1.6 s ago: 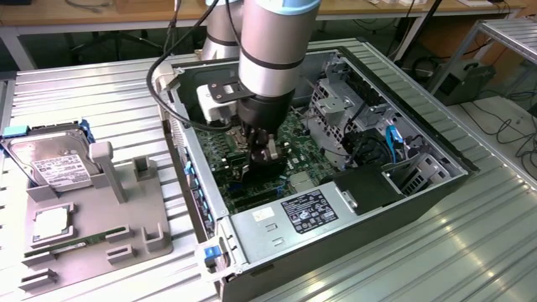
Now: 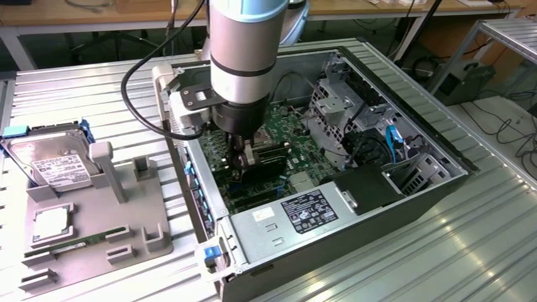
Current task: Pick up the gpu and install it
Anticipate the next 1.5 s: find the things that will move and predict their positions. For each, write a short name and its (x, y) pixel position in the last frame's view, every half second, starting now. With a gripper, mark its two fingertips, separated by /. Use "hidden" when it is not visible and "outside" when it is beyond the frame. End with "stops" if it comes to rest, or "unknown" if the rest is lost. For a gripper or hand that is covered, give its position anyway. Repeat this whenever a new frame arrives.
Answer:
gripper: (234, 168)/(234, 168) (235, 164)/(235, 164) (240, 160)/(240, 160) (250, 157)/(250, 157)

